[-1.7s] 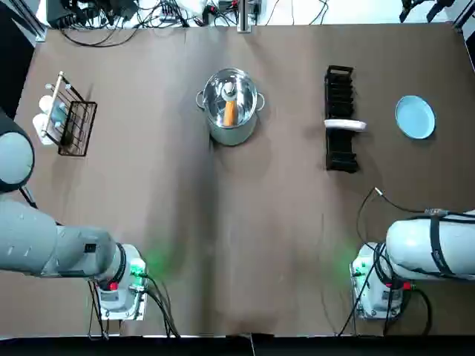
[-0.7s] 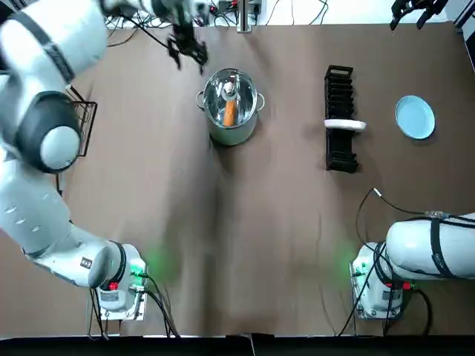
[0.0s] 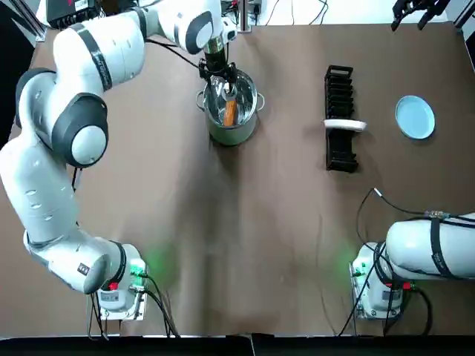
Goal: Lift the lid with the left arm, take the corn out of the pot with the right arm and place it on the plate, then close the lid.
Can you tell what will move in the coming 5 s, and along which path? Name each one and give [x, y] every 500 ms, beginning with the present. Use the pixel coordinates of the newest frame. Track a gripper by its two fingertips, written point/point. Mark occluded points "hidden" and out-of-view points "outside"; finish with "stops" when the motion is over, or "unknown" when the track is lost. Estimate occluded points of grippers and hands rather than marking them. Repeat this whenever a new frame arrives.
glass pot lid with metal knob: [230, 98] [230, 98] [230, 98] [230, 98] [230, 98] [230, 97] [203, 65] [157, 50] [137, 50] stops
left gripper: [209, 88]/[232, 91] [215, 88]/[236, 91] [220, 88]/[240, 90] [222, 89]/[239, 91] [225, 90]/[235, 91] [225, 88]/[235, 90] [195, 54]/[206, 55] [148, 40]/[159, 39] [128, 41]/[139, 39] stops
right gripper: [393, 30]/[419, 30] [391, 31]/[417, 30] [389, 31]/[416, 30] [389, 32]/[416, 30] [388, 32]/[415, 29] [386, 31]/[413, 29] [365, 35]/[389, 30] [317, 43]/[341, 41] [272, 61]/[296, 63] [240, 80]/[262, 84] [222, 100]/[242, 103]

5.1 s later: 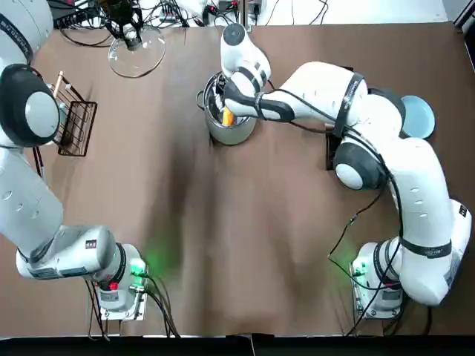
glass pot lid with metal knob: [137, 51] [141, 52] [143, 52] [146, 53] [161, 53] [186, 55] [217, 81] [229, 93] [230, 97] stops
orange-yellow corn cob: [229, 111] [229, 111] hidden hidden hidden [254, 72] [323, 38] [395, 36] [428, 61] [433, 85] [420, 101]
left gripper: [128, 42]/[140, 41] [132, 42]/[144, 41] [134, 42]/[146, 41] [137, 43]/[149, 42] [152, 44]/[164, 42] [178, 46]/[190, 44] [211, 74]/[222, 72] [224, 86]/[234, 84] [226, 89]/[236, 88] stops
right gripper: [220, 102]/[240, 105] [221, 106]/[239, 109] [223, 109]/[236, 111] [224, 107]/[234, 108] [230, 93]/[241, 95] [249, 68]/[260, 69] [317, 32]/[329, 33] [389, 34]/[402, 30] [422, 61]/[434, 54] [427, 86]/[438, 79] [415, 101]/[425, 95]

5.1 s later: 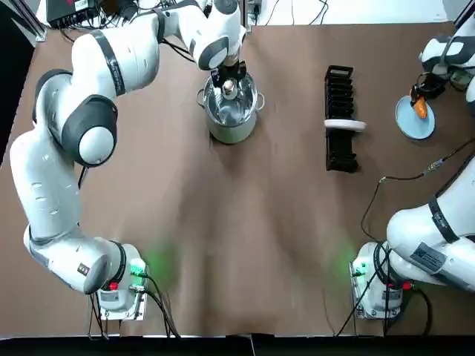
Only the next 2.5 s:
orange-yellow corn cob: [418, 104] [416, 113] [415, 113] stops
left gripper: [220, 89]/[240, 86] [195, 59]/[218, 53] [151, 39]/[177, 39] [137, 35]/[163, 37] [122, 31]/[149, 34] [108, 27]/[136, 31]
right gripper: [413, 104]/[423, 99] [410, 113]/[422, 108] [409, 114]/[422, 110] [404, 89]/[420, 86] [398, 65]/[418, 63] [393, 42]/[416, 41]

